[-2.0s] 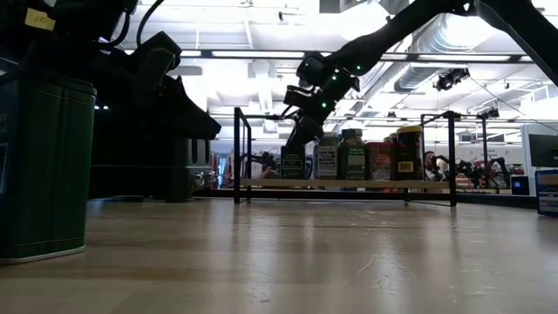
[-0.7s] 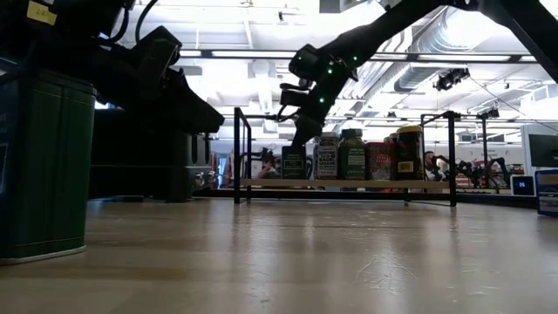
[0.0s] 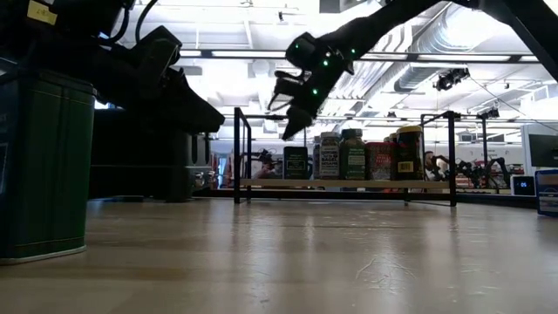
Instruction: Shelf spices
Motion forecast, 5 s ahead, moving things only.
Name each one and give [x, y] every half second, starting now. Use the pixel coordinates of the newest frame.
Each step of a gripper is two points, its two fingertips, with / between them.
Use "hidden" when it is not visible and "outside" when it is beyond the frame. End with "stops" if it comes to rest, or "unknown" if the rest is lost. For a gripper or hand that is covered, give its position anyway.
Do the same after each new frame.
dark green spice tin: [42, 167] [42, 167] [42, 167] [42, 167] [42, 167] [125, 132] [230, 89] [293, 79] [295, 119] [296, 159] [297, 160]
robot's left gripper: [218, 116]/[223, 110] [214, 81]/[218, 73] [142, 17]/outside outside [39, 142]/outside [87, 108]/outside [181, 38]/[162, 19] [301, 42]/[302, 37] [294, 112]/[297, 111] [295, 133]/[298, 135] [300, 137]/[304, 141]
robot's right gripper: [283, 141]/[283, 141] [287, 97]/[287, 97] [302, 72]/[302, 72] [332, 14]/[332, 14] [346, 0]/[346, 0] [347, 4]/[347, 4] outside outside outside outside outside

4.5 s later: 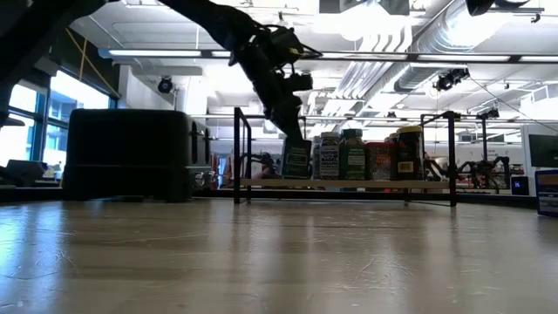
robot's left gripper: [295, 133]/[298, 135] [300, 137]/[304, 141] [297, 138]/[301, 143] [296, 95]/[299, 98] outside outside outside outside [141, 51]/[119, 35] [307, 66]/[309, 63] [305, 127]/[308, 128]

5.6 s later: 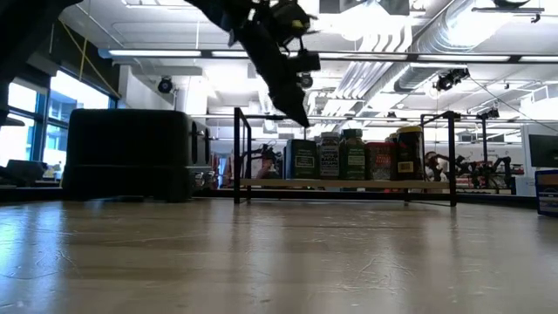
robot's left gripper: [303, 116]/[305, 122] [303, 135]/[303, 136] [299, 139]/[299, 139] [299, 99]/[299, 99] outside [135, 14]/[135, 14] [142, 44]/[142, 44] [143, 57]/[143, 57] [143, 63]/[143, 63] stops
robot's right gripper: outside outside outside outside outside [447, 50]/[447, 50] [445, 51]/[445, 51] [439, 73]/[439, 73] [439, 96]/[439, 96] [453, 55]/[453, 55] [458, 61]/[458, 61]

